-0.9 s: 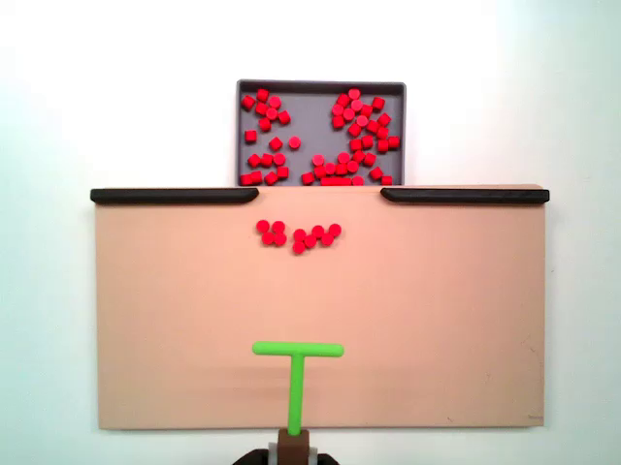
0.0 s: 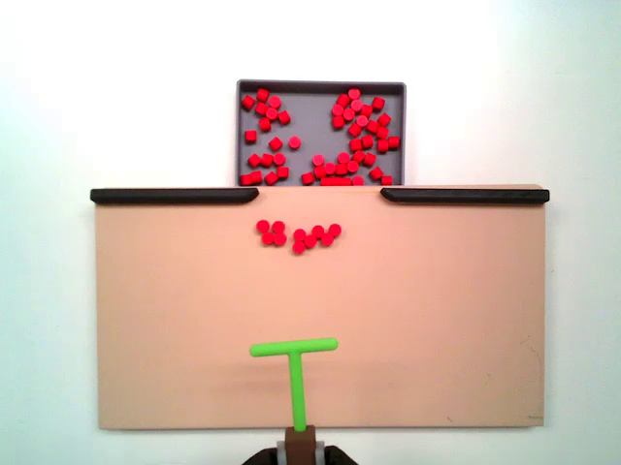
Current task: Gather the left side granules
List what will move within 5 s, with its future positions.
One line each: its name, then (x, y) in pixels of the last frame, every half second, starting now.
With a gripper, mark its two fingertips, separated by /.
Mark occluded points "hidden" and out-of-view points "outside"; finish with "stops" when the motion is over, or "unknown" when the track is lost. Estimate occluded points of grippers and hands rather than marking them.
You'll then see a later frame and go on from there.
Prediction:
green T-shaped pusher with brown handle: (296, 397) (298, 398) (288, 399) (254, 391) (217, 378) (186, 359) (174, 311) (178, 283) (188, 267) (197, 259) (214, 253)
black robot gripper: (280, 444)/(320, 443) (278, 443)/(318, 445) (260, 443)/(300, 449) (216, 429)/(252, 443) (170, 404)/(200, 428) (132, 373)/(154, 406) (121, 317)/(134, 351) (128, 280)/(137, 314) (141, 259)/(147, 293) (154, 248)/(158, 280) (175, 240)/(179, 273)

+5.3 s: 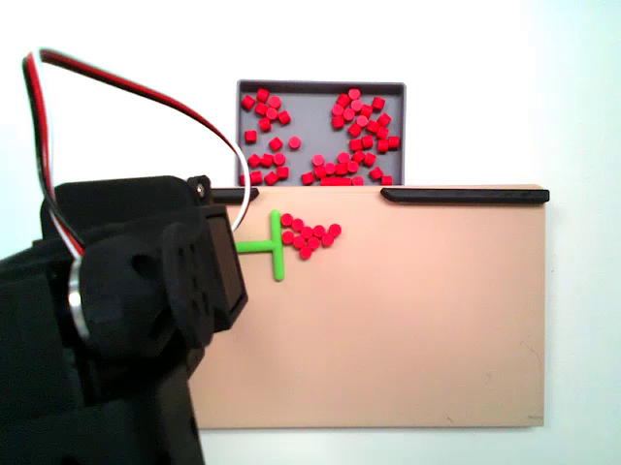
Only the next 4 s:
green T-shaped pusher with brown handle: (231, 248) (254, 241) (242, 242) (195, 277) (232, 371) (304, 391) (320, 394) (333, 394) (323, 394)
red cylindrical granule: (287, 220) (309, 206) stops
red cylindrical granule: (297, 225) (310, 219) stops
red cylindrical granule: (288, 237) (310, 231) stops
red cylindrical granule: (299, 242) (311, 243) stops
red cylindrical granule: (307, 232) (321, 227) stops
red cylindrical granule: (312, 242) (323, 247) stops
red cylindrical granule: (319, 232) (334, 226) stops
black robot gripper: (193, 234)/(196, 267) (219, 229)/(222, 262) (203, 232)/(208, 265) (146, 283)/(162, 314) (193, 402)/(228, 422) (282, 433)/(322, 435) (302, 435)/(341, 437) (310, 433)/(349, 439) (301, 434)/(340, 438)

